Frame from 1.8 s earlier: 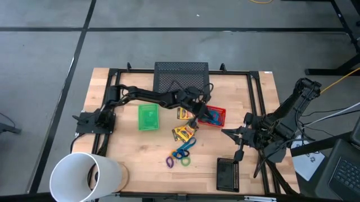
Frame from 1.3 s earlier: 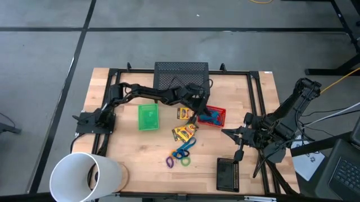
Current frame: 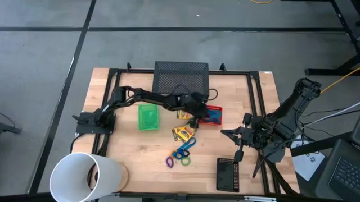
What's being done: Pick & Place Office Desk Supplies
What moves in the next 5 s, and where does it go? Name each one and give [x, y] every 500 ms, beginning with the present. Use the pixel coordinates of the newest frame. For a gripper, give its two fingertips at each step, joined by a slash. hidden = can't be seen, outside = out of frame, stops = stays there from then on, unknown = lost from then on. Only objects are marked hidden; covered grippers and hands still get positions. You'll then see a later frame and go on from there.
robot's left gripper: [210, 115]/[210, 115] [213, 113]/[212, 115] [212, 108]/[211, 115] [216, 113]/[215, 121] [193, 136]/[189, 145] [176, 156]/[175, 165] [169, 153]/[167, 160] [153, 136]/[150, 144] stops
robot's right gripper: [222, 131]/[222, 131] [221, 132]/[221, 132] [221, 132]/[221, 132] [220, 137]/[220, 136] [214, 146]/[214, 144] [200, 146]/[200, 143] [196, 144]/[197, 140] [195, 144]/[196, 140] stops

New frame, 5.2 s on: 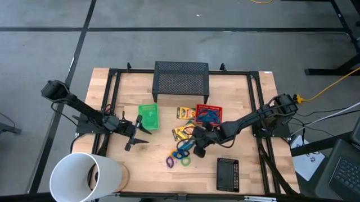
blue cable bundle: [185, 147] [185, 147] [186, 147] [188, 145] [198, 142] [198, 136] [201, 124] [205, 114] stops
black hair tie: [185, 153] [185, 153] [186, 153] [187, 152] hidden [200, 146] [202, 139] hidden hidden [212, 139] [212, 139]
robot's right gripper: [193, 142]/[194, 139] [194, 140]/[196, 137] [195, 140]/[195, 138] [192, 140]/[192, 140] [197, 134]/[197, 134] [201, 126]/[201, 125] [205, 116]/[205, 116] [210, 105]/[210, 104] [217, 99]/[218, 99] [215, 102]/[215, 102] [209, 105]/[209, 105]

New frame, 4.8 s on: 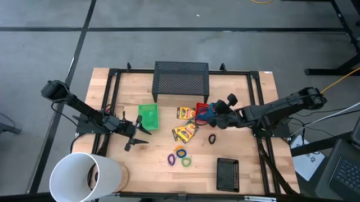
robot's left gripper: [152, 135]/[149, 143] [152, 135]/[149, 143] [152, 135]/[149, 143] [152, 135]/[149, 143] [152, 135]/[149, 143] [152, 135]/[149, 143] [152, 136]/[149, 144] [155, 139]/[152, 147] stops
robot's right gripper: [211, 104]/[211, 104] [208, 108]/[208, 108] [209, 112]/[209, 112] [207, 111]/[207, 111] [204, 114]/[207, 109] [201, 112]/[206, 107] [192, 122]/[194, 117] [190, 146]/[191, 141] [207, 152]/[209, 147] [208, 147]/[211, 143] [209, 145]/[211, 140]

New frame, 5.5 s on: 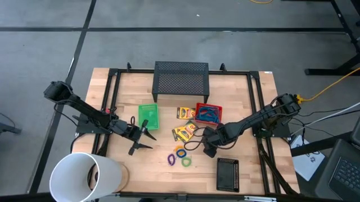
robot's right gripper: [209, 145]/[212, 141] [209, 144]/[210, 143] [200, 158]/[200, 157] [216, 179]/[216, 178] [221, 177]/[223, 174] [221, 179]/[223, 172] [192, 166]/[194, 160] [185, 163]/[186, 158] [186, 162]/[188, 157] [188, 158]/[189, 157] [186, 160]/[186, 160]

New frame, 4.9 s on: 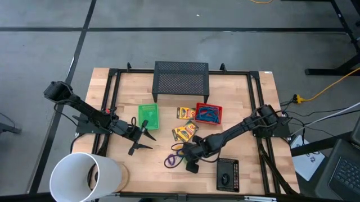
green hair tie: [187, 161] hidden hidden hidden hidden hidden hidden hidden hidden [224, 171] [224, 171]
robot's right gripper: [188, 159]/[188, 158] [190, 162]/[190, 162] [213, 163]/[213, 162] [225, 167]/[226, 167] [225, 173]/[226, 173] [224, 175]/[224, 175] [229, 173]/[231, 167] [200, 169]/[202, 161] [189, 151]/[192, 145] [177, 161]/[178, 155] [176, 161]/[177, 156]

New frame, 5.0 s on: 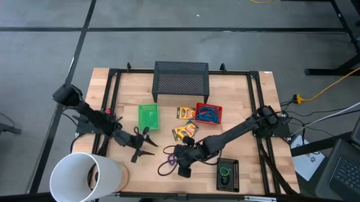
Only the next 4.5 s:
purple hair tie: [171, 160] [171, 160] [171, 160] [171, 160] [171, 160] [171, 160] [171, 160] [171, 160] [179, 163] [188, 166]
robot's left gripper: [158, 148]/[155, 155] [167, 157]/[163, 164] [167, 157]/[164, 164] [167, 156]/[164, 163] [167, 154]/[164, 161] [169, 156]/[166, 162] [171, 159]/[167, 164] [172, 161]/[169, 165] [172, 160]/[172, 160] [186, 163]/[185, 163]
robot's right gripper: [176, 161]/[177, 156] [175, 162]/[176, 156] [173, 152]/[174, 146] [178, 166]/[177, 159] [186, 170]/[184, 162] [214, 153]/[210, 146] [223, 144]/[219, 137] [220, 140]/[217, 133] [224, 143]/[220, 137] [227, 140]/[223, 134]

